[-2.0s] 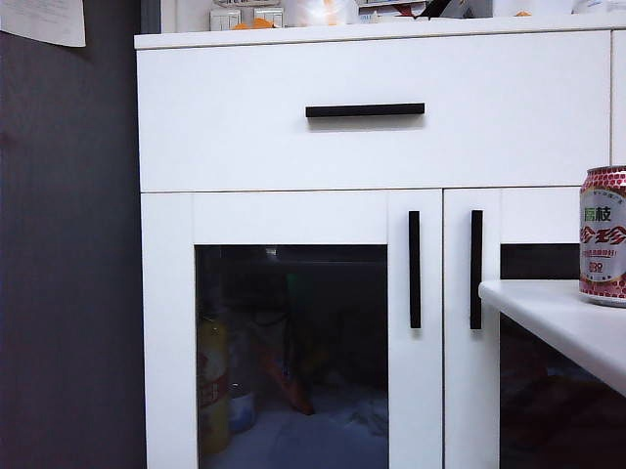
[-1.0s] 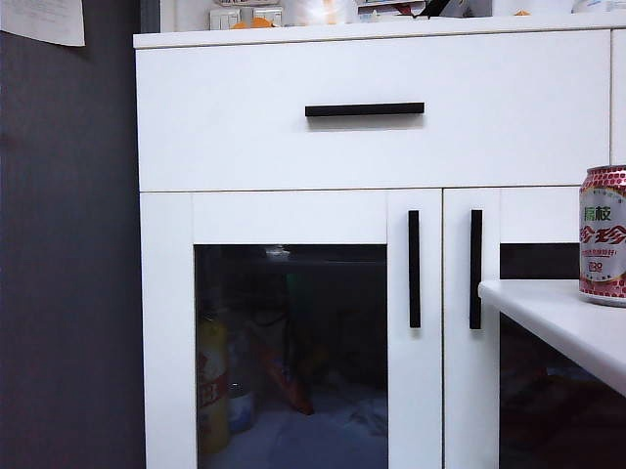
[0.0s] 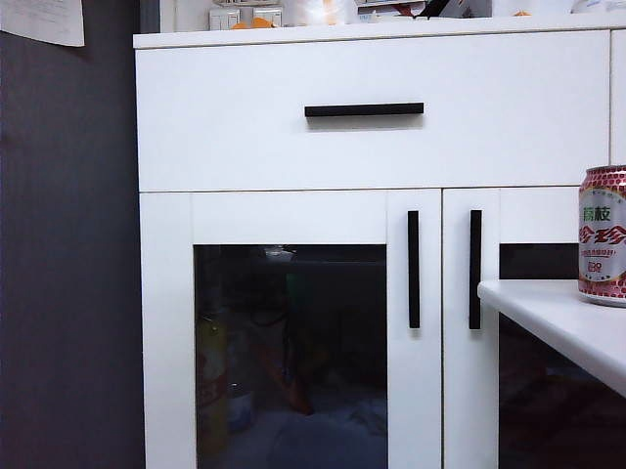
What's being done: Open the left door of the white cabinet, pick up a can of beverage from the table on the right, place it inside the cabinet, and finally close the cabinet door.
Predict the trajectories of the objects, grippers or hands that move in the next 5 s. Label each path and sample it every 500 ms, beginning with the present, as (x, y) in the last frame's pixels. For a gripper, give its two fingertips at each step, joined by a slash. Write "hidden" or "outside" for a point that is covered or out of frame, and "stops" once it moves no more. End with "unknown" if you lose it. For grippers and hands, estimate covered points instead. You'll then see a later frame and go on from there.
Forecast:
robot's left gripper: outside (330, 105)/(403, 68) (391, 167)/(462, 151) (399, 223)/(464, 215) (388, 244)/(451, 230) (394, 245)/(457, 232) (396, 242)/(446, 232) (416, 237)/(418, 236) (399, 236)/(459, 221) (401, 236)/(455, 225) (389, 237)/(432, 234)

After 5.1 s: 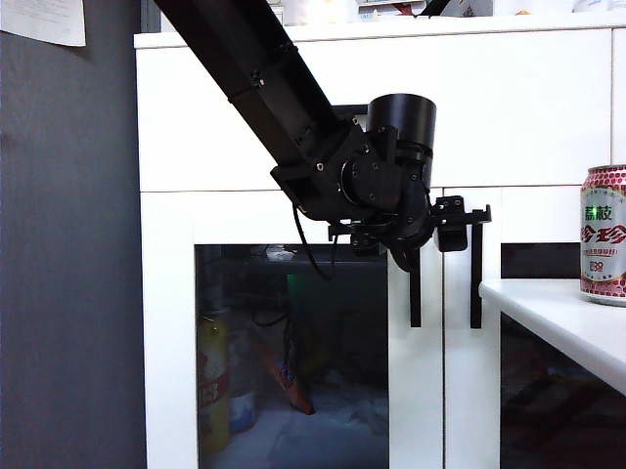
robot's left gripper: (389, 237)/(432, 234) (411, 235)/(417, 235) (415, 235)/(421, 235) (415, 235)/(421, 235) (416, 233)/(422, 233) (413, 234)/(418, 233) (413, 232)/(419, 231) (414, 236)/(420, 236) (415, 240)/(422, 240) (411, 249)/(417, 249) (365, 254)/(372, 254)

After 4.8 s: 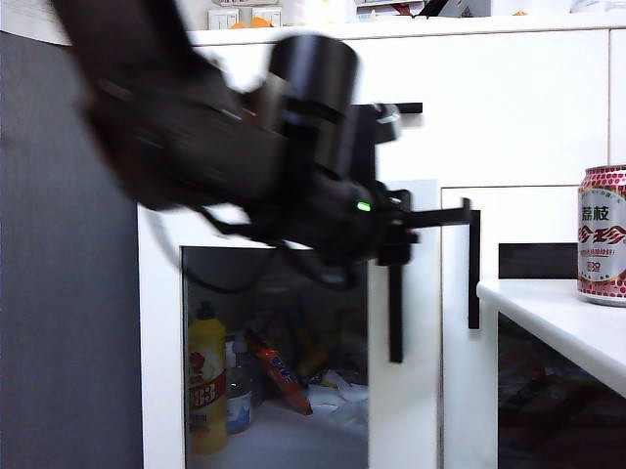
white cabinet door with glass panel: (290, 328) (281, 326) (279, 325) (278, 325) (278, 325) (278, 325) (272, 325) (258, 324) (237, 323) (169, 317) (120, 313)
robot's left gripper: (390, 255)/(398, 255) (357, 251)/(365, 251) (351, 246)/(358, 246) (350, 245)/(358, 245) (350, 245)/(357, 245) (350, 245)/(357, 245) (340, 252)/(348, 252) (303, 257)/(310, 258) (248, 254)/(256, 255) (122, 264)/(207, 299) outside
robot's right gripper: outside (520, 13)/(589, 34) (432, 140)/(433, 140) (398, 183)/(400, 183) (400, 206)/(401, 206) (398, 204)/(399, 205) (387, 202)/(389, 202) (341, 200)/(343, 201) (302, 179)/(304, 181) (295, 172)/(296, 174) (254, 166)/(256, 168)

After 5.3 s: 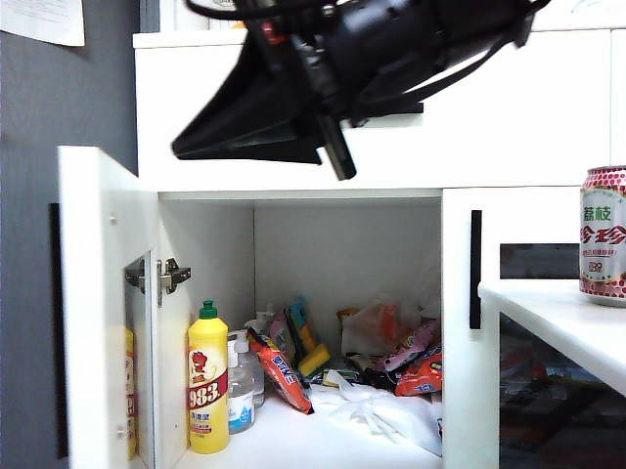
white cabinet door with glass panel: (107, 313) (118, 313) (102, 315) (79, 318) stops
robot's left gripper: outside outside outside outside outside (264, 129)/(352, 96) (264, 131)/(350, 103) (258, 144)/(343, 120) (252, 145)/(338, 125) (251, 145)/(337, 126) (242, 160)/(328, 144)
robot's right gripper: (167, 150)/(169, 152) (106, 141)/(108, 144) (106, 184)/(108, 186) (97, 115)/(99, 117) outside outside (599, 132)/outside (584, 194)/outside (604, 231)/outside (580, 251)/outside (561, 237)/outside

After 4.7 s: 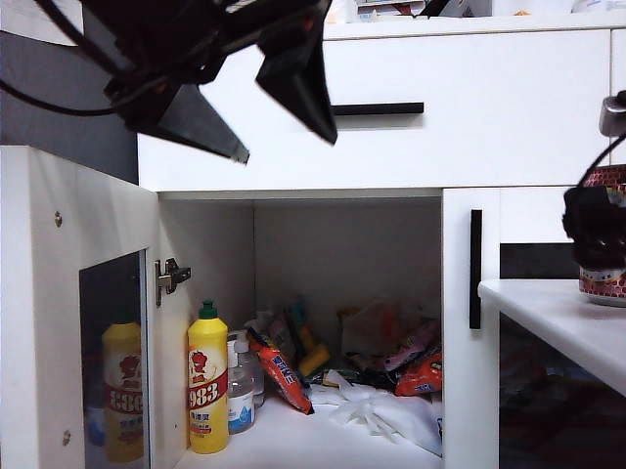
white cabinet door with glass panel: (78, 314) (78, 314) (78, 314) (78, 314) (78, 314) (78, 314) (78, 314) (78, 314) (78, 314) (76, 316) (68, 325)
pink lychee drink can: (606, 236) (606, 236) (607, 236) (577, 223) (472, 153) (391, 226) (360, 261) (336, 273) (330, 286) (346, 296) (333, 305)
robot's left gripper: (246, 154)/(331, 137) (242, 160)/(328, 144) (239, 164)/(325, 150) (233, 164)/(318, 153) (194, 115)/(278, 99) (108, 68)/(192, 52) (99, 79)/(185, 66) (97, 81)/(183, 68) (94, 90)/(180, 80) (87, 118)/(172, 113) (65, 119)/(156, 117)
robot's right gripper: (567, 257)/outside (570, 237)/outside (580, 233)/outside (546, 225)/(607, 225) (429, 137)/(478, 145) (357, 213)/(401, 221) (322, 249)/(362, 253) (308, 274)/(347, 279) (301, 274)/(339, 277) (330, 288)/(367, 289) (309, 302)/(344, 304)

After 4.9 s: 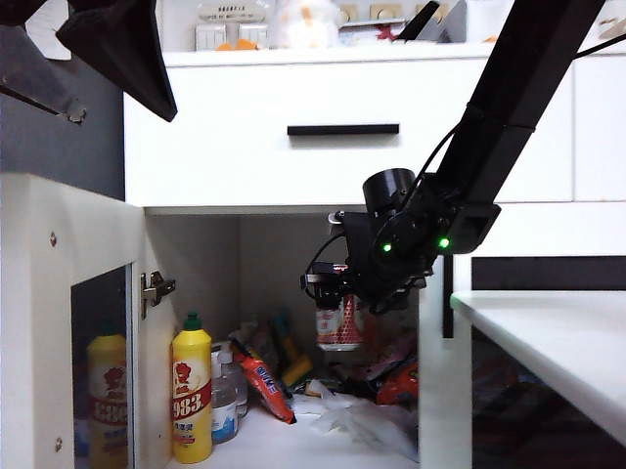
pink lychee drink can: (338, 307) (318, 301) (274, 312) (243, 299) (252, 286) (274, 286) (273, 293) (270, 305) (268, 332) (268, 395) (266, 428)
robot's left gripper: (79, 112)/(167, 111) (63, 112)/(156, 106) outside/(91, 74) outside/(55, 109) outside/(34, 107) outside outside stops
robot's right gripper: (318, 301)/(353, 302) (292, 296)/(326, 301) (185, 273)/(224, 281) (218, 286)/(254, 298) (238, 284)/(273, 296) (254, 276)/(291, 284) (246, 295)/(282, 304) (242, 316)/(278, 318) (242, 307)/(278, 310) (235, 286)/(287, 292) (216, 280)/(267, 296)

